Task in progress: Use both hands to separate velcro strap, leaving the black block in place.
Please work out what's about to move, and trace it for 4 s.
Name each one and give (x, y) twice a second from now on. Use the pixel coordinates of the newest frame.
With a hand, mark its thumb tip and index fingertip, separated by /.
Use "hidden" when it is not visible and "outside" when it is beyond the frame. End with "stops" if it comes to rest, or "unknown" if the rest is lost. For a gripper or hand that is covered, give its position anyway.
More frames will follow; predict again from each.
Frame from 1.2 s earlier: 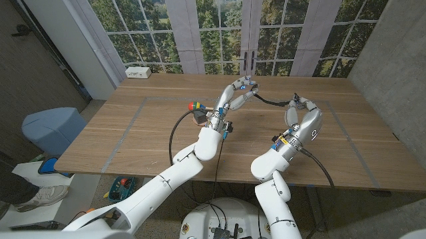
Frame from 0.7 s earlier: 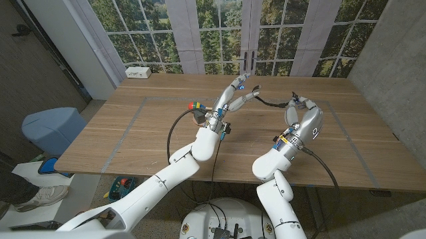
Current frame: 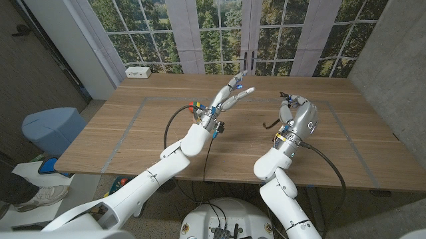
black velcro strap: (277, 114) (272, 118) (269, 127) (267, 136) (267, 141) stops
left robot hand: (254, 89)/(246, 72) (246, 85)/(241, 69) (240, 81)/(236, 67) (236, 80)/(234, 66) (231, 77)/(230, 65) (224, 74)/(224, 65) (217, 73)/(218, 66) (211, 73)/(213, 66) (208, 73)/(210, 67)
right robot hand: (285, 101)/(288, 98) (276, 103)/(280, 99) (271, 106)/(275, 101) (267, 104)/(275, 99) (264, 100)/(274, 96) (264, 97)/(273, 94) (268, 97)/(271, 94) (272, 102)/(272, 93) (272, 103)/(274, 92)

